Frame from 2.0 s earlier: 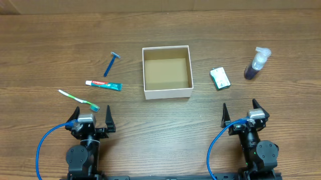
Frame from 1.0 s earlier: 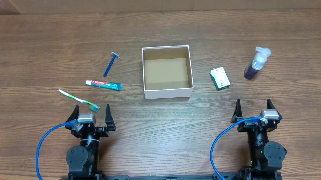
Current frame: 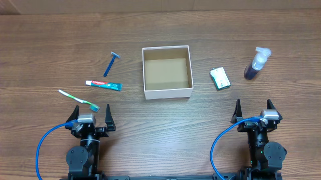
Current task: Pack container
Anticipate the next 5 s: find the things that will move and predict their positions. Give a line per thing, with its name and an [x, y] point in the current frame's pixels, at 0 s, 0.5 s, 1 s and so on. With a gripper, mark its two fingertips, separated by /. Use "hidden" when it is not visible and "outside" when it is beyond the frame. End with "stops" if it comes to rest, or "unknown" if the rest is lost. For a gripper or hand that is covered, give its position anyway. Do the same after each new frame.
clear pump bottle with dark liquid: [257, 64] [257, 64] [257, 64] [257, 64] [257, 64] [257, 64] [257, 64] [257, 64] [257, 64] [255, 64] [248, 62]
robot's right gripper: [239, 101]/[267, 101] [240, 100]/[269, 101] [249, 91]/[278, 94] [242, 85]/[270, 87] [254, 39]/[283, 42] [262, 54]/[285, 63] [266, 43]/[290, 50] [253, 47]/[275, 50] [249, 50]/[267, 51] [253, 53]/[263, 54] [254, 50]/[265, 51]

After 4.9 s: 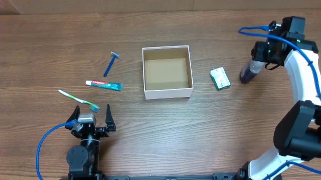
clear pump bottle with dark liquid: [253, 66] [229, 50] [170, 53] [159, 60] [154, 62] stops
green and white soap packet: [220, 78] [220, 78] [220, 78] hidden hidden hidden [220, 78] [220, 78] [220, 78] [220, 78] [223, 72]
robot's right gripper: [253, 53]/[263, 54] [228, 29]/[238, 29] [167, 32]/[178, 29] [153, 41]/[163, 38] [146, 42]/[156, 39] [141, 46]/[158, 40] [202, 27]/[227, 27] [220, 57]/[242, 56] [210, 77]/[228, 75] [215, 79]/[231, 76] [217, 80]/[228, 78]

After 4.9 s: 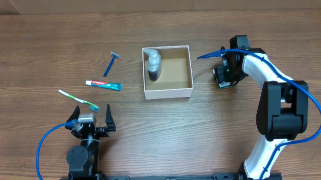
green and white soap packet: [222, 78] [226, 52] [189, 48] [181, 59] [175, 69] stops
robot's left gripper: [77, 104]/[105, 103] [77, 104]/[105, 103] [77, 104]/[105, 103] [77, 104]/[105, 103] [77, 104]/[105, 103] [77, 104]/[105, 103] [77, 104]/[106, 103] [84, 98]/[110, 96] [102, 87]/[124, 77] [93, 88]/[107, 70] [101, 81]/[106, 73]
robot's right gripper: [217, 80]/[228, 78] [219, 54]/[231, 53] [183, 50]/[193, 46] [174, 55]/[185, 53] [169, 56]/[183, 54] [219, 37]/[239, 42] [247, 40]/[270, 51] stops

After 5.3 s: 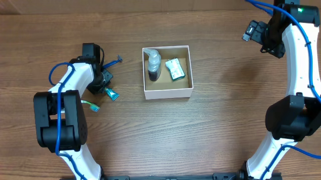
red and teal toothpaste tube: [104, 87] [127, 72] [159, 78] [172, 88] stops
blue razor: [110, 64] [110, 64] [110, 64] [110, 64] [110, 64] [110, 64] [110, 64] [110, 57] [111, 48] [111, 39] [144, 62]
robot's left gripper: [102, 82]/[104, 81] [121, 55]/[121, 55] [180, 57]/[183, 60] [169, 56]/[173, 59] [95, 50]/[118, 45] [94, 41]/[118, 48] [106, 45]/[125, 56] [108, 53]/[118, 57] [113, 59]/[114, 59] [115, 29]/[115, 29] [190, 58]/[191, 59]

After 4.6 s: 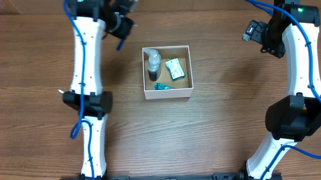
blue razor: [124, 39] [148, 68] [159, 82] stops
green and white toothbrush: [79, 100] [79, 100] [79, 100] [79, 100] [79, 100] [80, 97] [81, 95] [91, 77] [104, 52] hidden [173, 76]
robot's left gripper: [131, 26]/[132, 27] [180, 62]/[181, 64] [173, 58]/[176, 64] [110, 57]/[128, 64] [89, 100]/[97, 95] [73, 102]/[85, 86] [82, 97]/[85, 93] [93, 88]/[94, 87] [128, 45]/[128, 45] [165, 49]/[166, 51] [167, 60]/[171, 65]

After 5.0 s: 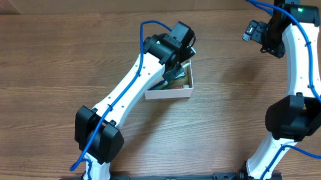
green and white toothbrush: [173, 76] [170, 84] stops
robot's left gripper: [167, 60]/[171, 65] [143, 53]/[167, 63] [96, 62]/[131, 62] [36, 92]/[74, 80] [76, 88]/[108, 92] [89, 102]/[116, 105] stops
robot's right gripper: [247, 40]/[270, 51] [247, 40]/[270, 51] [247, 40]/[270, 51] [247, 40]/[270, 51] [247, 39]/[270, 51] [247, 40]/[270, 51] [247, 40]/[270, 51] [284, 23]/[314, 40] [277, 60]/[307, 67] [244, 94]/[270, 91] [239, 96]/[263, 97]

